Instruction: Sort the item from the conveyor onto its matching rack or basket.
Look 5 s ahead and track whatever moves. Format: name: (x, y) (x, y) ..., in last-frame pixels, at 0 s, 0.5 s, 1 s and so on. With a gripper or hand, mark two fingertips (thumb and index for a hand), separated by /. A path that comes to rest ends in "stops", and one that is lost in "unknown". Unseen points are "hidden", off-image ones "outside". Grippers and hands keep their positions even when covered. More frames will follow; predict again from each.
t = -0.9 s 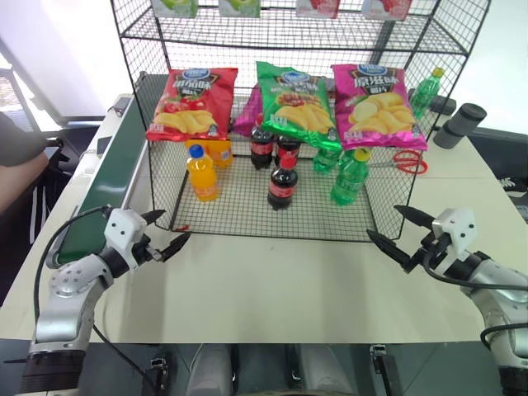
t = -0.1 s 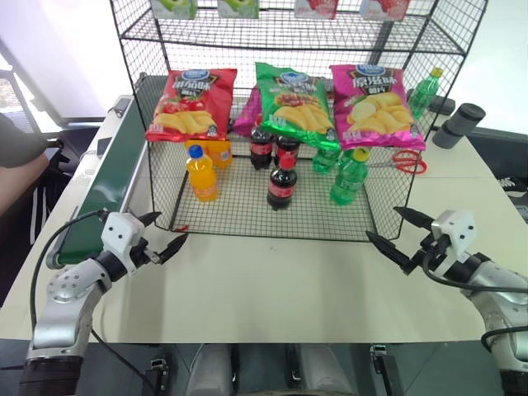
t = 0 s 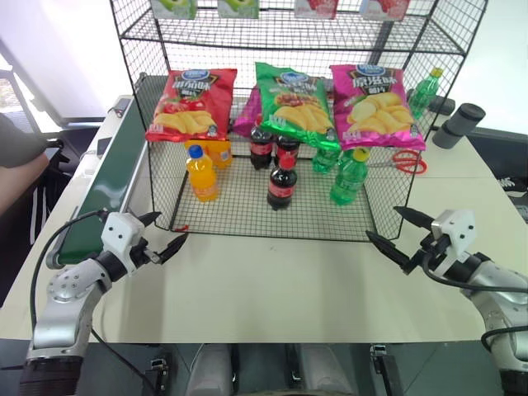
cola bottle with red cap: (282, 182) (282, 182) (282, 182) (281, 182) (225, 201) (79, 108) (75, 82) (110, 80) (135, 82) (126, 96) (118, 115)
left gripper: (162, 212)/(188, 233) (162, 209)/(188, 231) (163, 206)/(188, 229) (163, 206)/(188, 229) (161, 211)/(187, 232) (162, 199)/(190, 219) (132, 198)/(164, 211) (93, 201)/(131, 204) (63, 203)/(104, 196) (60, 201)/(102, 194) (65, 202)/(105, 195)
right gripper: (393, 207)/(365, 231) (391, 206)/(363, 229) (389, 205)/(361, 228) (388, 206)/(360, 229) (384, 207)/(356, 231) (382, 197)/(354, 222) (360, 198)/(335, 224) (333, 202)/(311, 229) (306, 208)/(287, 239) (298, 208)/(277, 239) (296, 206)/(275, 237)
human hand: outside outside (216, 160)/(239, 167) (270, 160)/(287, 158) (196, 176)/(218, 159) (43, 75)/(65, 70) (14, 63)/(37, 61) (20, 81)/(43, 78) (20, 129)/(43, 123) outside outside

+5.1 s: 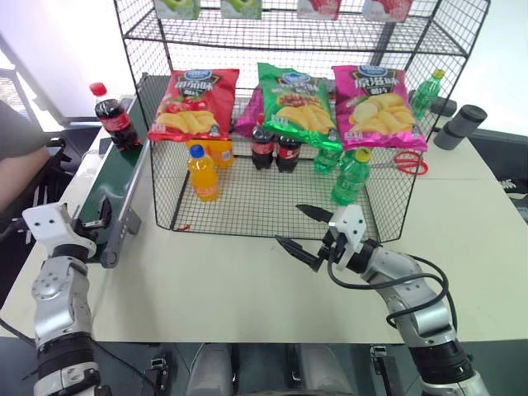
cola bottle with red cap: (116, 119) (102, 143) (87, 172) (76, 196) (60, 149) (228, 205) (276, 216) (285, 207) (281, 192) (277, 183) (275, 184)
left gripper: (66, 203)/(106, 196) (72, 204)/(112, 198) (72, 205)/(112, 199) (71, 206)/(108, 200) (68, 167)/(107, 163) (221, 212)/(249, 231) (268, 216)/(290, 248) (252, 209)/(271, 240) (227, 208)/(249, 235) (211, 208)/(236, 232) (212, 206)/(236, 231)
right gripper: (295, 205)/(275, 236) (294, 206)/(273, 236) (292, 207)/(271, 238) (289, 210)/(269, 240) (280, 214)/(264, 247) (273, 194)/(254, 229) (279, 199)/(253, 229) (286, 188)/(263, 210) (287, 180)/(264, 191) (294, 179)/(268, 187) (324, 200)/(301, 224)

